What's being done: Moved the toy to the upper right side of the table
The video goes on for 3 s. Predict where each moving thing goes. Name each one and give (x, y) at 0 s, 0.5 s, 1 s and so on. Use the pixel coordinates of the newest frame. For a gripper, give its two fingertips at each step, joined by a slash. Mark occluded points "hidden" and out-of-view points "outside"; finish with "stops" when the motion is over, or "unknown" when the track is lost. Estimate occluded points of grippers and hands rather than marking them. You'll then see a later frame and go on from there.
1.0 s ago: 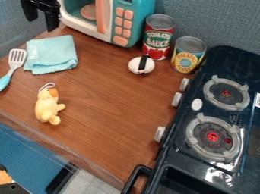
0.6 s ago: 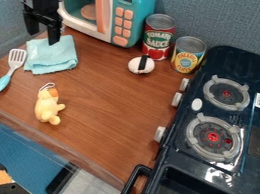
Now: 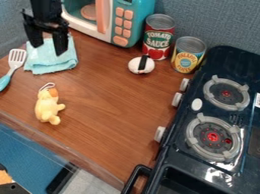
yellow plush duck: (48, 106) (48, 106) (47, 106) (57, 94) (67, 82) (112, 63) (145, 70)
black gripper: (37, 46)/(61, 54) (20, 73)/(50, 78) (32, 104)/(61, 110) (46, 92)/(68, 100) (60, 80)/(74, 91) (107, 60)/(117, 72) (139, 68)/(148, 80)

